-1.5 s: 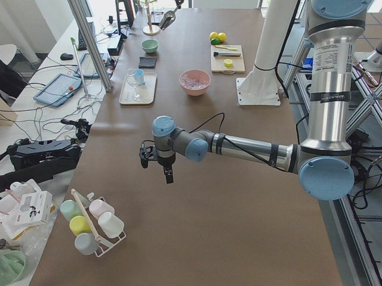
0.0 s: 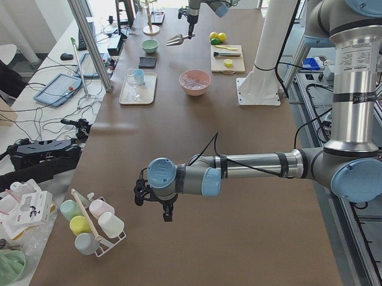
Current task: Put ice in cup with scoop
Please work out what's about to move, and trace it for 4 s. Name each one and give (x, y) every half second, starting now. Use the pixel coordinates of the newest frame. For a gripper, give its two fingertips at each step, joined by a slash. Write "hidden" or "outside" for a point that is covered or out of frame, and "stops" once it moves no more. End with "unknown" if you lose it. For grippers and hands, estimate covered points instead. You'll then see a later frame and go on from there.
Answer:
metal scoop: (178, 40) (180, 46) (181, 52) (184, 55) (186, 58) stops
robot's left gripper: (170, 215)/(170, 193) (171, 216)/(171, 194) (176, 219)/(175, 196) stops
robot's right gripper: (190, 41)/(190, 39) (193, 50)/(193, 48) (194, 56)/(194, 54) (195, 57)/(195, 56) (195, 59)/(196, 54) (196, 54)/(196, 47) (194, 37)/(193, 31) (193, 18)/(192, 12) (197, 10)/(196, 5)

